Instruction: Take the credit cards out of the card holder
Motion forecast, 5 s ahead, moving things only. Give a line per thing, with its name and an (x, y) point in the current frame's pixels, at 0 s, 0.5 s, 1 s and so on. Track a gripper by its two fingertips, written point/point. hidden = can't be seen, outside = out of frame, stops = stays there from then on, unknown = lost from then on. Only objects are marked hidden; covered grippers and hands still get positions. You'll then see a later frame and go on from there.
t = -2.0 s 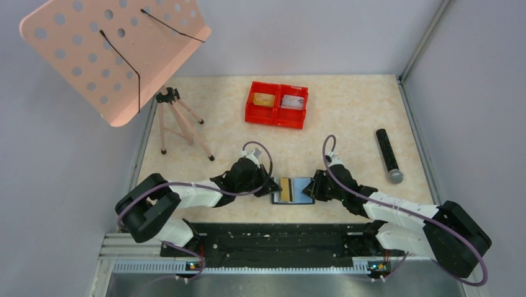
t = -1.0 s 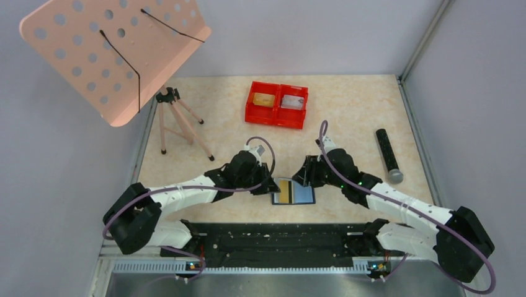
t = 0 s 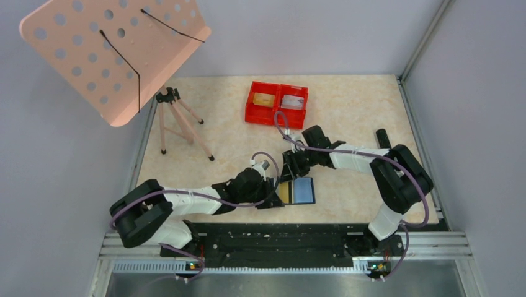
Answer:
gold credit card with black stripe: (285, 193) (285, 194) (286, 196) (288, 199) (289, 196) (285, 183) hidden hidden hidden (285, 181) (290, 188)
robot's left gripper: (283, 204)/(283, 204) (282, 204)/(282, 204) (281, 205)/(282, 205) (281, 206)/(281, 206) (276, 203)/(278, 202) (271, 182)/(282, 186) (276, 185)/(286, 194) (276, 186)/(276, 186) (275, 186)/(275, 186) (278, 189)/(278, 189) (283, 203)/(283, 203)
robot's right gripper: (280, 181)/(286, 178) (281, 183)/(287, 180) (283, 185)/(287, 183) (286, 190)/(289, 189) (289, 183)/(289, 183) (288, 175)/(288, 175) (286, 172)/(286, 172) (285, 172)/(286, 173) (292, 165)/(297, 168) (297, 172)/(300, 170) (295, 182)/(296, 176)

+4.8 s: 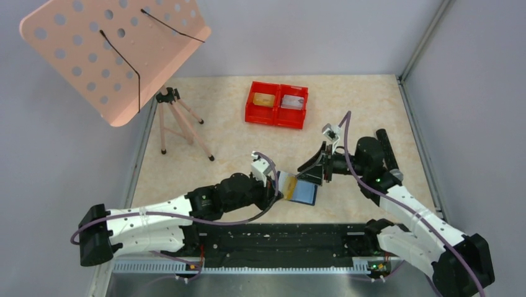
gold credit card with black stripe: (289, 187) (291, 190) (292, 193) (292, 190) (291, 168) (296, 159) (299, 156) (288, 139) (276, 119) (267, 100) (267, 96)
robot's left gripper: (282, 195)/(282, 195) (285, 205)/(285, 205) (286, 207)/(286, 207) (276, 188)/(282, 191) (272, 168)/(280, 169) (283, 163)/(287, 164) (285, 159)/(285, 159) (277, 140)/(277, 140) (269, 121)/(269, 121) (261, 98)/(261, 98) (262, 97)/(262, 97)
robot's right gripper: (296, 175)/(297, 169) (295, 185)/(295, 179) (292, 191)/(292, 186) (291, 178)/(291, 178) (298, 154)/(298, 154) (308, 150)/(308, 150) (312, 151)/(312, 151) (316, 152)/(321, 157) (314, 163)/(323, 167) (314, 166)/(325, 170) (310, 167)/(322, 172)

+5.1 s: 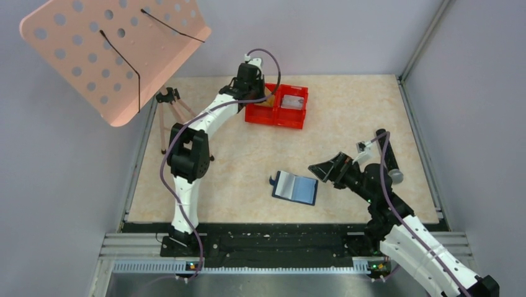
robot's right gripper: (309, 167)/(321, 171) (307, 163)/(320, 168) (305, 162)/(318, 167) (305, 161)/(318, 167) (305, 161)/(318, 166) (305, 160)/(318, 166) (305, 160)/(318, 166) stops

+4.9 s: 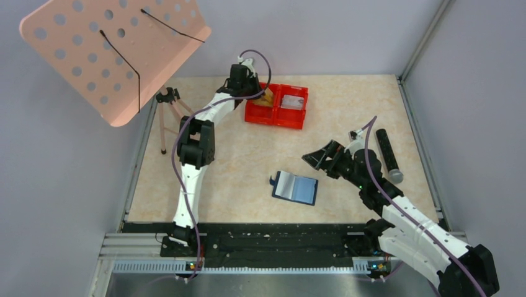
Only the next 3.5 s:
robot's left gripper: (263, 94)/(263, 94) (262, 93)/(262, 93) (261, 92)/(261, 92) (259, 92)/(259, 92) (253, 89)/(257, 89) (250, 85)/(259, 83) (261, 111)/(280, 112) (252, 137)/(271, 143)
robot's right gripper: (303, 156)/(316, 162) (303, 156)/(316, 162) (303, 155)/(316, 162) (303, 156)/(316, 162) (303, 156)/(316, 162) (303, 155)/(319, 161) (316, 155)/(338, 158) (324, 158)/(344, 160)

